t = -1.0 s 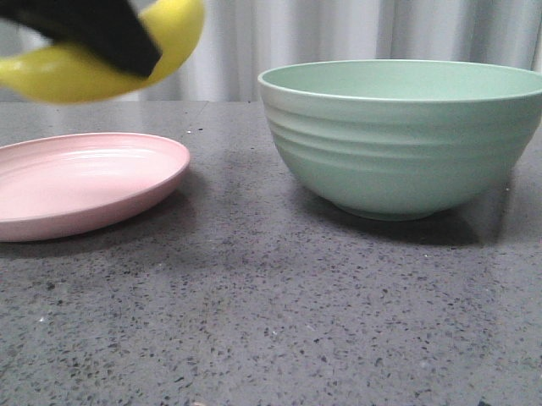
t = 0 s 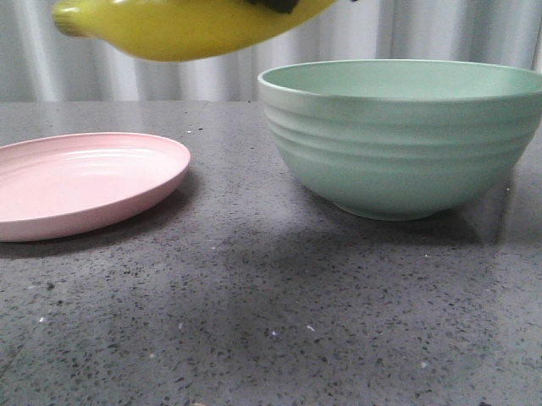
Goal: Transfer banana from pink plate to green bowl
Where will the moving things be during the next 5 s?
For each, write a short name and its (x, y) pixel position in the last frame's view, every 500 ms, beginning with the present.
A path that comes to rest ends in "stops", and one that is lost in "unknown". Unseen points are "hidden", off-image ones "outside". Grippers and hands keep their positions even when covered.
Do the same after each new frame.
yellow banana: (199, 19) (264, 32) (328, 45) (393, 58) (443, 70) (469, 100) stops

